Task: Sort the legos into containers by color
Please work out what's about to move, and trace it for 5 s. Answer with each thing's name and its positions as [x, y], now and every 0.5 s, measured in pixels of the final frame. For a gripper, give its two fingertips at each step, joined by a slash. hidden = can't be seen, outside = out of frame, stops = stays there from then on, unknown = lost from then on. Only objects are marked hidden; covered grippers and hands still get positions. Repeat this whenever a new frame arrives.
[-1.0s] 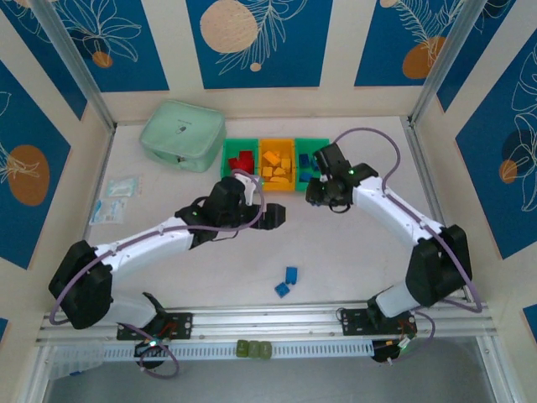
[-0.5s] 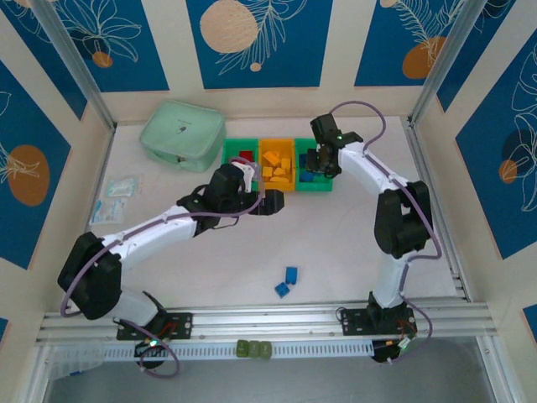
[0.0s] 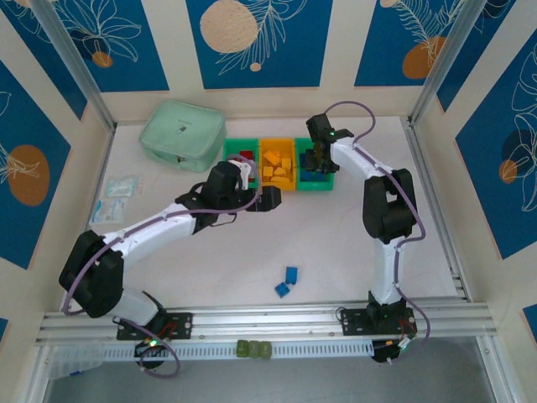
long blue lego brick: [291, 275] [291, 275] [291, 275] [291, 275] [291, 275] [292, 275] [292, 275] hidden [308, 161] [306, 155] [305, 152]
robot's left gripper: [255, 195]/[279, 195] [252, 195]/[275, 194] [238, 210]/[262, 212] [225, 225]/[250, 227] [221, 230]/[246, 232] [221, 231]/[246, 232] [221, 231]/[247, 232] [231, 213]/[256, 215] [240, 199]/[265, 199] [238, 196]/[263, 196] [234, 193]/[260, 193]
robot's right gripper: [314, 168]/[327, 168] [309, 168]/[325, 168] [293, 209]/[312, 206] [283, 259]/[305, 255] [283, 272]/[303, 271] [287, 272]/[298, 272] [290, 256]/[299, 256] [300, 182]/[309, 182] [307, 156]/[316, 157] [304, 148]/[315, 148] [299, 152]/[313, 151]

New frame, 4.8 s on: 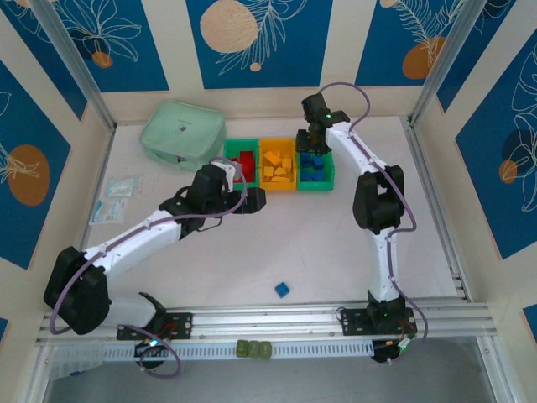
square blue lego brick: [282, 290] [282, 290] [282, 290] [282, 290] hidden hidden hidden hidden [311, 167] stops
robot's left gripper: [237, 195]/[262, 195] [228, 204]/[253, 205] [215, 228]/[240, 230] [211, 237]/[236, 240] [210, 239]/[235, 241] [210, 239]/[235, 241] [215, 225]/[241, 226] [224, 206]/[249, 205] [222, 196]/[248, 193] [211, 191]/[237, 187] [136, 191]/[167, 183]
robot's right gripper: [303, 148]/[316, 149] [292, 182]/[308, 180] [283, 251]/[301, 243] [275, 286]/[293, 275] [280, 293]/[292, 284] [280, 280]/[287, 275] [291, 219]/[300, 217] [304, 169]/[312, 169] [311, 164]/[321, 165] [311, 159]/[328, 161] [354, 183]/[383, 193]

